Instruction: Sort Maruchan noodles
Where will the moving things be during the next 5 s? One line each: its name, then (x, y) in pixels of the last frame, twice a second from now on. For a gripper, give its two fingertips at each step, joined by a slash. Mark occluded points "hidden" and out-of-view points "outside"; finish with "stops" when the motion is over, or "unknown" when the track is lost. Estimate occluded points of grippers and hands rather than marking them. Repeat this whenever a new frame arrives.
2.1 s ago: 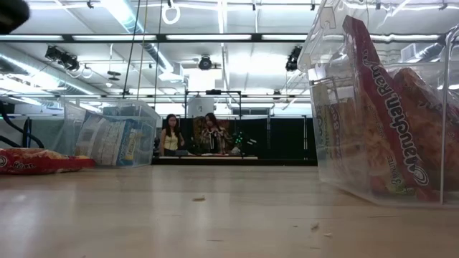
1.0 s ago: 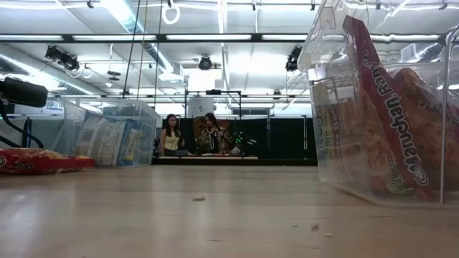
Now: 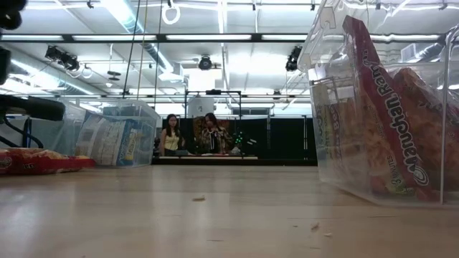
red and orange ramen packet: hidden (3, 133) (78, 107) (153, 80) (202, 65) (208, 61) (208, 57) (226, 42) (257, 19) (310, 1) (425, 14)
robot's left gripper: outside outside (160, 43)/(160, 43) (197, 37)/(197, 37) (214, 35)/(214, 35) (220, 31)/(220, 31) (226, 22)/(226, 22) (224, 25)/(229, 17) outside (169, 6)/outside (168, 0)/outside
robot's right gripper: outside outside outside outside/(236, 10) (217, 32)/(233, 40) (220, 39)/(231, 45) (224, 42)/(225, 43) (228, 34)/(228, 34) (259, 20)/(259, 20) outside outside

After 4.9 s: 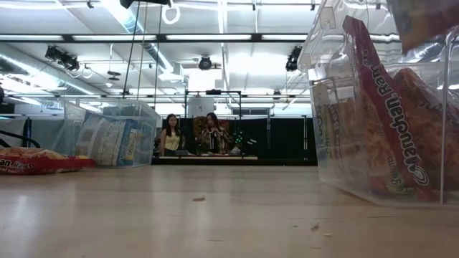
red and orange ramen packet: (426, 6) (420, 47) (429, 72) (436, 101) (439, 111) stops
robot's left gripper: (168, 4)/outside outside outside outside outside outside (63, 64)/(50, 53) (78, 126)/(47, 126) (65, 156)/(19, 155) (60, 169)/(17, 170) (49, 168)/(34, 168)
robot's right gripper: outside outside (440, 18)/(441, 18) (439, 63)/(440, 63) (456, 65)/outside outside outside outside/(361, 2) outside/(348, 3) outside/(336, 6) outside/(330, 7)

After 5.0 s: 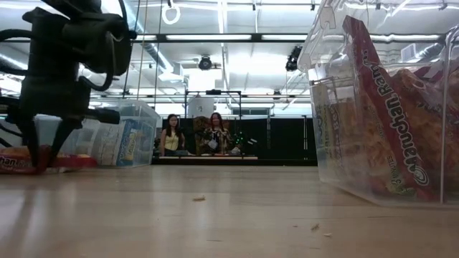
red and orange ramen packet: (37, 160) (101, 124) (194, 73) (210, 52) (222, 22) (223, 19) (233, 19) (290, 20) hidden (456, 27) (457, 69)
robot's left gripper: (49, 168)/(34, 168) (131, 95)/(130, 95) (193, 41)/(193, 41) (210, 17)/(210, 16) outside outside outside outside (157, 9)/outside outside outside
robot's right gripper: outside/(330, 7) outside outside (226, 3)/(245, 17) (222, 24)/(243, 35) (229, 28)/(238, 33) (230, 25)/(231, 25) outside outside outside outside

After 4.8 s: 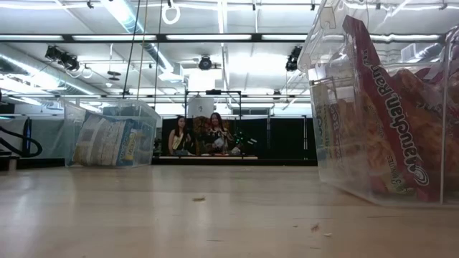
red and orange ramen packet: (439, 113) (439, 114) (439, 116) (435, 116) (435, 123) (435, 122) (435, 122) (435, 122) (435, 122) hidden hidden
red and orange ramen packet: (458, 61) (456, 81) (456, 100) (453, 98) (452, 108) (451, 102) (449, 102) (449, 103) (448, 104) hidden hidden
clear plastic bin of red ramen packets: (393, 104) (393, 104) (393, 104) (390, 99) (391, 102) (391, 103) (391, 103) (391, 103) (395, 100) (418, 82) (440, 64)
robot's left gripper: outside outside outside outside outside outside (237, 41)/(237, 22) (277, 80)/(285, 65) (256, 62)/(261, 37) (221, 48)/(218, 21) (199, 16)/outside
robot's right gripper: outside outside outside outside outside outside (361, 19)/(368, 32) (306, 69)/(314, 78) (266, 72)/(272, 83) (317, 78)/(323, 86) (393, 58)/(399, 68)

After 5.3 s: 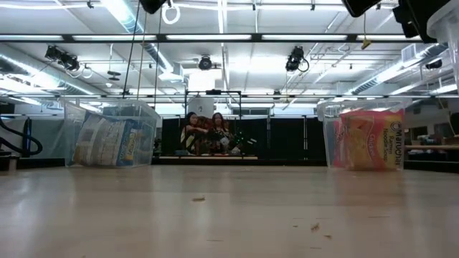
robot's left gripper: outside outside outside outside outside outside outside outside outside (110, 20)/(109, 19) (113, 43)/(112, 42)
robot's right gripper: (431, 28)/(435, 43) outside outside outside outside outside outside outside outside (389, 11)/(386, 13) (362, 56)/(361, 57)

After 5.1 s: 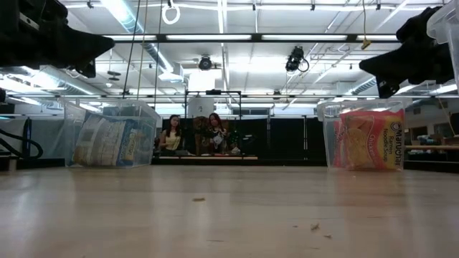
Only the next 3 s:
robot's left gripper: (113, 43)/(112, 42) (110, 56)/(109, 55) stops

